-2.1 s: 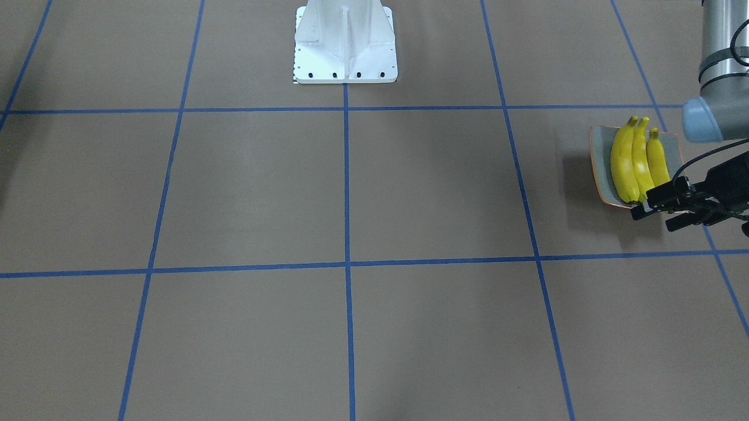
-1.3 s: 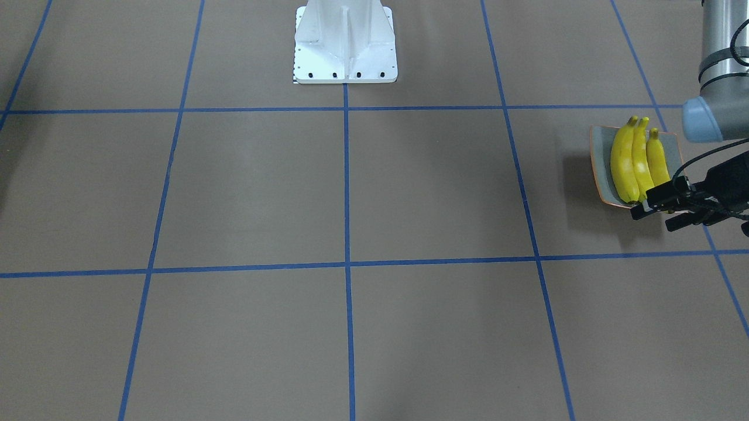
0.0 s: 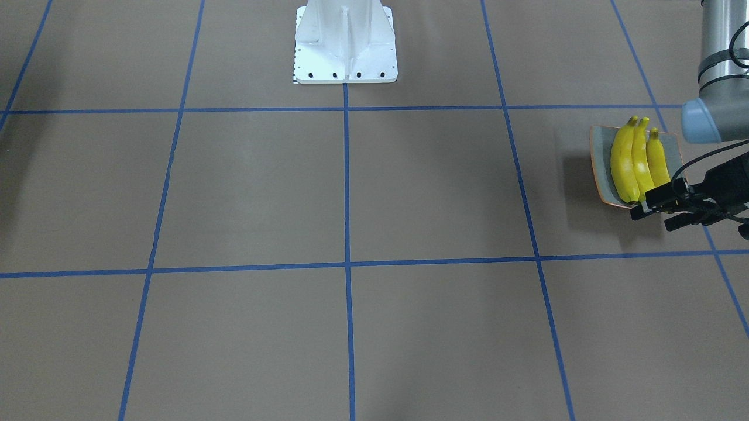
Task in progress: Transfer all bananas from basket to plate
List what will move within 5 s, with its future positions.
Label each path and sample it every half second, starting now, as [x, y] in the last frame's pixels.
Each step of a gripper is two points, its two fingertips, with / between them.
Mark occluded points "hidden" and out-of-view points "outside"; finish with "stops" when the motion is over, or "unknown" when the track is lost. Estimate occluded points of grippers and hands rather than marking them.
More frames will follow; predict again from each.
yellow banana: hidden hidden hidden hidden hidden [224, 179] [254, 160] [284, 141] [310, 124] stops
robot's left gripper: [664, 227]/[632, 216] [663, 226]/[631, 216] [642, 229]/[609, 219] [608, 241]/[574, 233] [563, 245]/[527, 235] [511, 239]/[475, 228] [442, 212]/[410, 205] [361, 167]/[329, 155] [339, 158]/[306, 146] [327, 150]/[293, 137] [320, 144]/[289, 132]
robot's right gripper: outside outside outside [35, 203]/[13, 207] [165, 166]/[144, 172] [266, 133]/[247, 139] [308, 112]/[289, 118] [331, 96]/[313, 103] [337, 83]/[319, 90] stops

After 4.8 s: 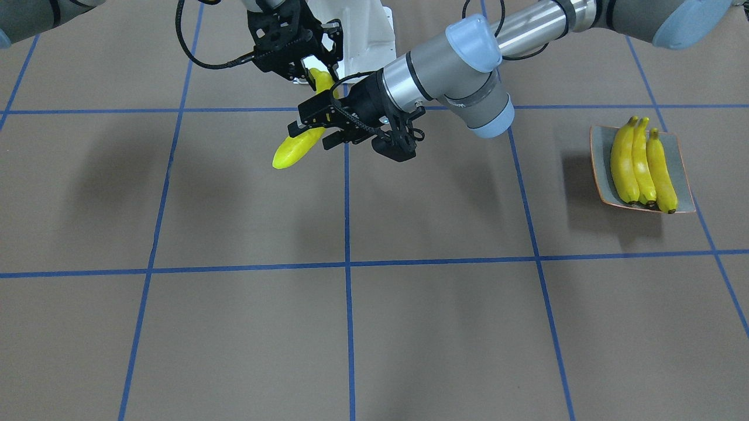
yellow banana: [308, 123] [308, 122] [309, 122] [309, 122] [315, 127] [321, 133] [403, 150] [498, 148] [594, 142] [662, 130] [696, 142]
robot's left gripper: [323, 146]/[290, 133] [314, 143]/[291, 134] [314, 139]/[293, 130] [315, 137]/[299, 130] [315, 136]/[301, 131] [324, 143]/[310, 138] [403, 167]/[391, 163] [511, 167]/[501, 160] [607, 161]/[600, 151] [666, 139]/[661, 127] [704, 150]/[696, 138]
robot's right gripper: [335, 80]/[317, 87] [334, 80]/[316, 87] [334, 79]/[316, 86] [333, 80]/[315, 88] [344, 69]/[302, 87] [334, 67]/[289, 86] [291, 83]/[244, 99] [269, 99]/[220, 113] [267, 105]/[218, 118] [267, 109]/[218, 121] [268, 112]/[219, 123]

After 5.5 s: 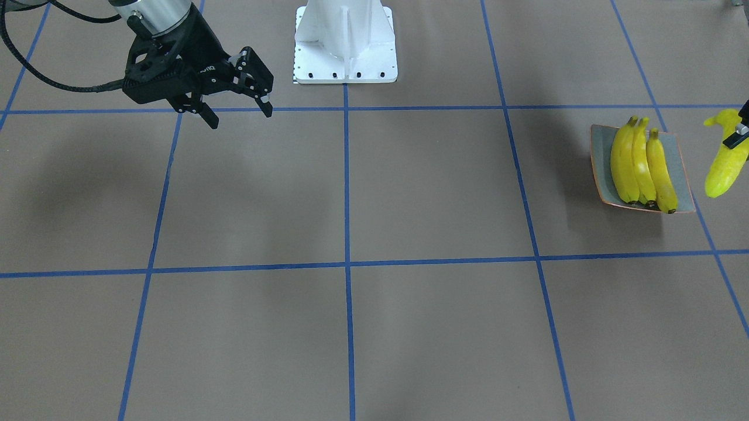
yellow banana: [728, 153] [734, 171] [721, 174] [695, 169] [676, 167] [667, 171] [658, 169] [654, 167] [656, 165] stops
robot's left gripper: [738, 157]/[726, 147] [746, 171]/[731, 162] [744, 178]/[726, 168] [710, 174]/[694, 162] [678, 171]/[663, 159] [674, 178]/[661, 166] [658, 176]/[646, 164] [655, 174]/[645, 162] [660, 169]/[650, 157] stops
robot's right gripper: [269, 114]/[219, 125] [268, 115]/[219, 126] [267, 116]/[218, 127] [262, 122]/[213, 131] [259, 123]/[210, 132] [259, 126]/[210, 134] [257, 127]/[208, 134] stops

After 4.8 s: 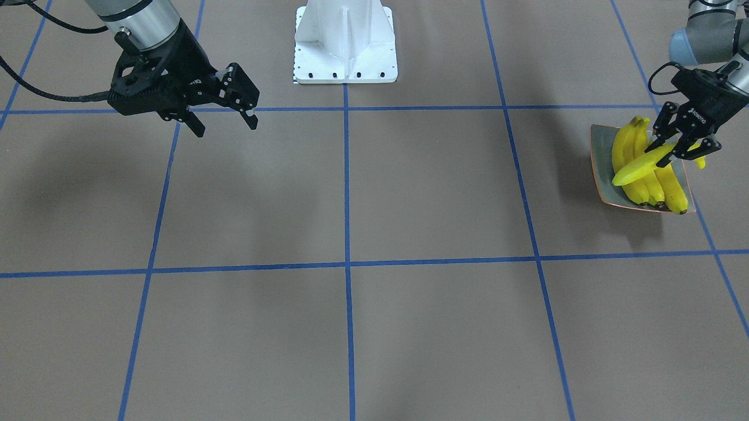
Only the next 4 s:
yellow banana: [657, 160] [650, 158] [647, 159] [645, 161] [642, 162] stops
robot's left gripper: [658, 166]/[648, 155] [651, 165]/[642, 153] [648, 165]/[638, 153] [648, 165]/[636, 151] [652, 168]/[633, 145] [648, 166]/[628, 141] [634, 141]/[608, 110] [637, 130]/[602, 99] [684, 143]/[640, 115]
robot's right gripper: [254, 126]/[206, 134] [252, 127]/[204, 134] [251, 128]/[203, 135] [250, 128]/[202, 135] [250, 128]/[202, 135] [251, 128]/[203, 135] [250, 129]/[202, 136] [221, 138]/[172, 145] [127, 159]/[74, 168]

